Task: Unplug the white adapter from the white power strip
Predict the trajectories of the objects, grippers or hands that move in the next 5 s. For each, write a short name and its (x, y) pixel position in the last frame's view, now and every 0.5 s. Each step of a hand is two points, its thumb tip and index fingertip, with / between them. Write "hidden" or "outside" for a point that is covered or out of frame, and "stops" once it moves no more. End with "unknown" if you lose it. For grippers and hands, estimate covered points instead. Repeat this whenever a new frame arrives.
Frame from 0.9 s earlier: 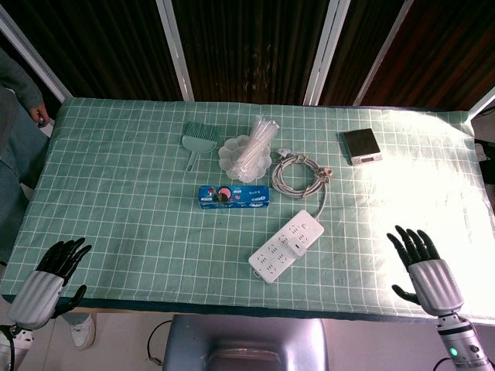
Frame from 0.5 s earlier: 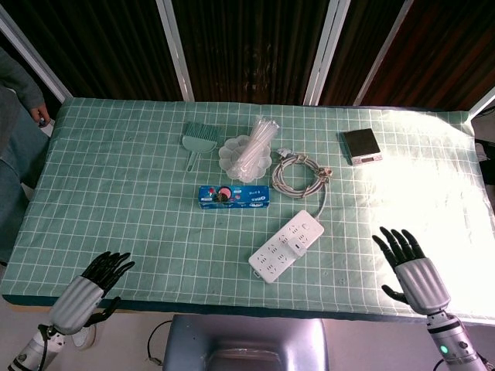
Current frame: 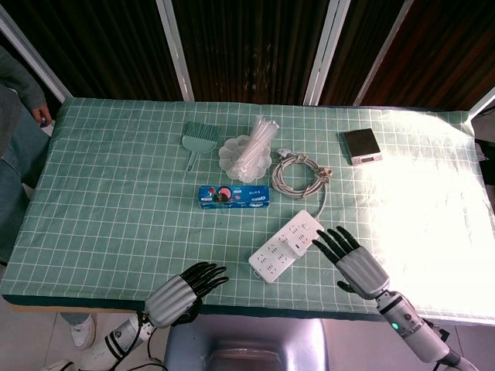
left robot hand: (200, 300)/(229, 279) (236, 298)/(263, 279) (254, 291)/(278, 272) (261, 288)/(285, 270) (262, 288)/(284, 271) (260, 289)/(283, 272) stops
right robot hand: (338, 283)/(312, 241) (317, 274)/(288, 235) (315, 272)/(285, 233) (310, 273)/(278, 237) (307, 271)/(274, 239) (304, 265)/(271, 238) (303, 260)/(273, 239) (302, 257)/(275, 241) (302, 256)/(276, 242) stops

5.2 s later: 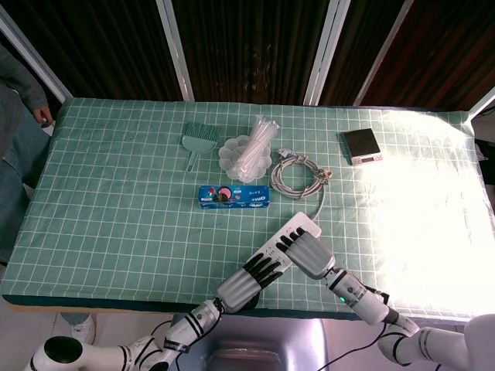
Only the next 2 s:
left robot hand: (259, 291)/(282, 274) (254, 288)/(278, 270) (245, 278)/(267, 257) (223, 271)/(244, 247) (201, 266)/(224, 242)
right robot hand: (301, 256)/(277, 245) (304, 259)/(284, 243) (343, 260)/(328, 246) (368, 266)/(350, 243) (376, 267)/(350, 232)

